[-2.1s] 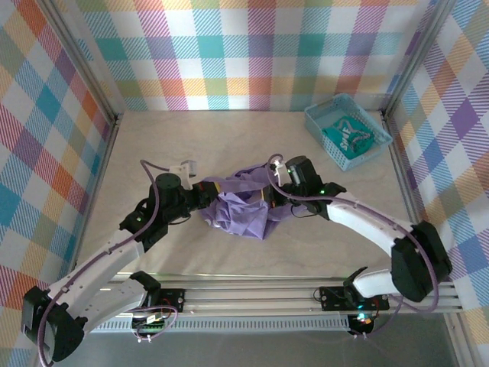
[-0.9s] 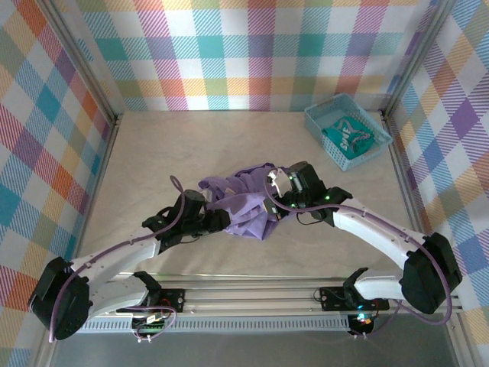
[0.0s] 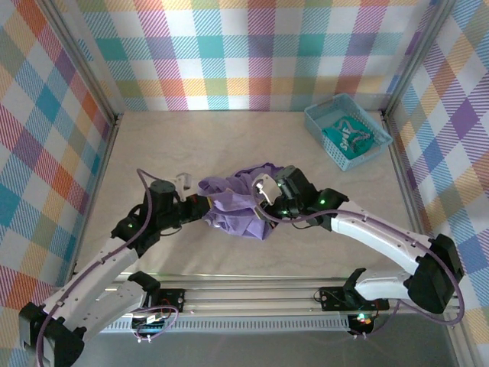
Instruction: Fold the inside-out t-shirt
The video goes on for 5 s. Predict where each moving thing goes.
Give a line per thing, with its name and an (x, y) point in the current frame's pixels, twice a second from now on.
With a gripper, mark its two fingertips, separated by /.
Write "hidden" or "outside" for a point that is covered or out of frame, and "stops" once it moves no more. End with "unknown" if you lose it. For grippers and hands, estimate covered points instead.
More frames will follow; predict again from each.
purple t-shirt: (248, 200) (246, 200) (241, 195) (232, 190) (213, 187) (198, 184) (198, 183) (206, 186) (220, 193) (264, 196) (266, 190)
robot's left gripper: (210, 202)/(210, 202) (204, 188)/(204, 188) (192, 160)/(192, 160) (184, 134)/(184, 134) (155, 102)/(155, 102) (169, 104)/(169, 104) (164, 104)/(164, 104) (122, 99)/(123, 99) (114, 78)/(114, 78) (187, 126)/(203, 122) (215, 193)/(234, 193)
robot's right gripper: (257, 209)/(257, 209) (257, 214)/(258, 214) (251, 213)/(261, 203) (253, 200)/(253, 200) (248, 174)/(261, 162) (222, 230)/(237, 216) (241, 213)/(241, 213) (303, 142)/(303, 142) (323, 106)/(323, 106) (283, 124)/(292, 121) (264, 214)/(280, 205)

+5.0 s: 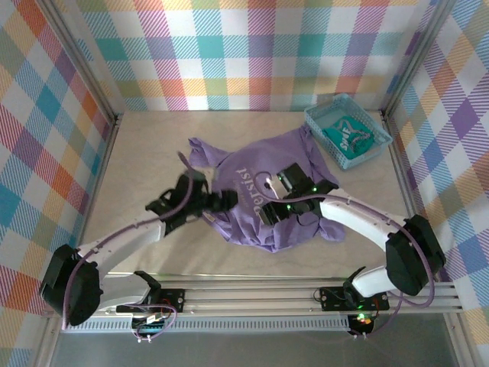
robot's left gripper: (216, 195)/(235, 195) (244, 233)/(259, 248) (260, 227)/(261, 227) (245, 205)/(245, 205) (232, 196)/(232, 196) (233, 194)/(233, 194) (230, 193)/(230, 193) (216, 182)/(216, 182) (189, 183)/(208, 184) (211, 200)/(227, 204) (225, 197)/(237, 200)
robot's right gripper: (264, 215)/(280, 206) (279, 220)/(280, 220) (279, 199)/(283, 198) (262, 210)/(275, 201) (278, 208)/(286, 205) (252, 215)/(265, 201) (248, 203)/(250, 201) (243, 206)/(243, 206) (240, 202)/(240, 202) (244, 190)/(244, 190) (248, 191)/(248, 191)

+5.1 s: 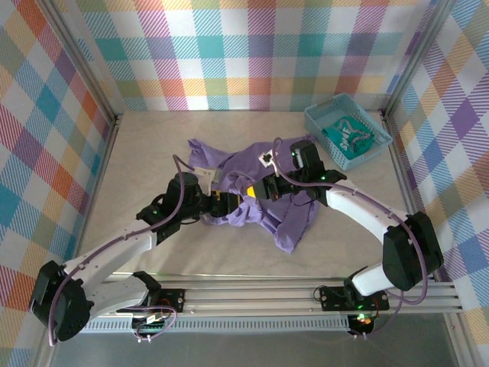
robot's left gripper: (226, 195)/(238, 197) (238, 187)/(238, 187) (234, 189)/(234, 189) (231, 190)/(231, 190) (227, 189)/(227, 189) (226, 190)/(227, 190) (204, 178)/(216, 178) (227, 197)/(237, 200) (231, 197)/(240, 199) (235, 193)/(238, 194) (231, 185)/(231, 185)
robot's right gripper: (248, 192)/(248, 192) (255, 192)/(255, 192) (263, 188)/(266, 186) (255, 200)/(264, 190) (251, 204)/(262, 189) (245, 195)/(246, 193) (242, 194)/(242, 194) (243, 187)/(243, 187) (243, 186)/(243, 186) (244, 186)/(244, 186) (249, 179)/(249, 179)

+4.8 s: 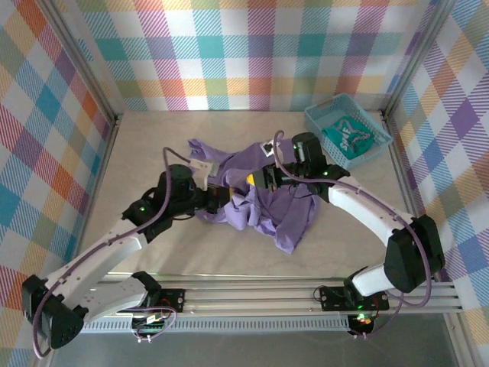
robot's left gripper: (231, 191)/(231, 191) (233, 180)/(233, 180) (229, 177)/(229, 177) (215, 172)/(215, 172) (200, 180)/(206, 178) (198, 211)/(211, 209) (208, 221)/(221, 219) (212, 206)/(220, 205) (217, 199)/(217, 199) (214, 177)/(214, 177) (213, 176)/(213, 176)
robot's right gripper: (249, 178)/(249, 178) (254, 175)/(258, 173) (245, 209)/(255, 199) (248, 199)/(248, 199) (242, 201)/(242, 201) (239, 196)/(239, 196) (237, 193)/(237, 193) (238, 193)/(238, 193) (242, 193)/(242, 193) (253, 188)/(253, 188) (253, 196)/(260, 190)

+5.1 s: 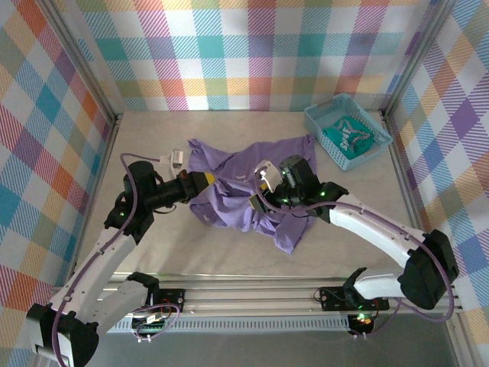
robot's left gripper: (213, 178)/(213, 178) (212, 181)/(212, 181) (200, 173)/(200, 173) (188, 184)/(198, 180) (212, 193)/(219, 190) (218, 188)/(221, 186) (217, 184)/(217, 184) (203, 183)/(203, 183) (191, 180)/(191, 180) (195, 199)/(196, 199) (203, 197)/(212, 196)
robot's right gripper: (251, 199)/(258, 191) (230, 191)/(239, 177) (234, 193)/(234, 193) (232, 184)/(232, 184) (232, 182)/(232, 182) (233, 183)/(233, 183) (239, 183)/(239, 183) (243, 178)/(243, 178) (245, 182)/(245, 182) (234, 179)/(234, 179) (232, 184)/(232, 184)

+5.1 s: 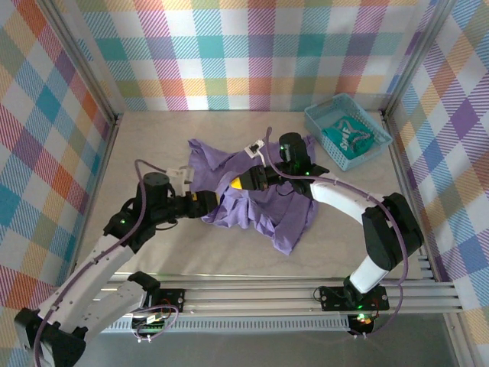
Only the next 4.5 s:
robot's left gripper: (206, 198)/(218, 197) (218, 197)/(224, 198) (228, 203)/(228, 203) (224, 193)/(224, 193) (224, 193)/(224, 193) (214, 190)/(214, 190) (198, 190)/(198, 190) (206, 208)/(214, 208) (218, 197)/(234, 204) (241, 203)/(249, 214)
robot's right gripper: (232, 185)/(232, 185) (237, 191)/(237, 191) (246, 189)/(247, 189) (253, 199)/(262, 189) (238, 205)/(248, 191) (240, 195)/(240, 195) (247, 193)/(247, 193) (245, 190)/(245, 190) (246, 199)/(246, 199) (250, 207)/(250, 207)

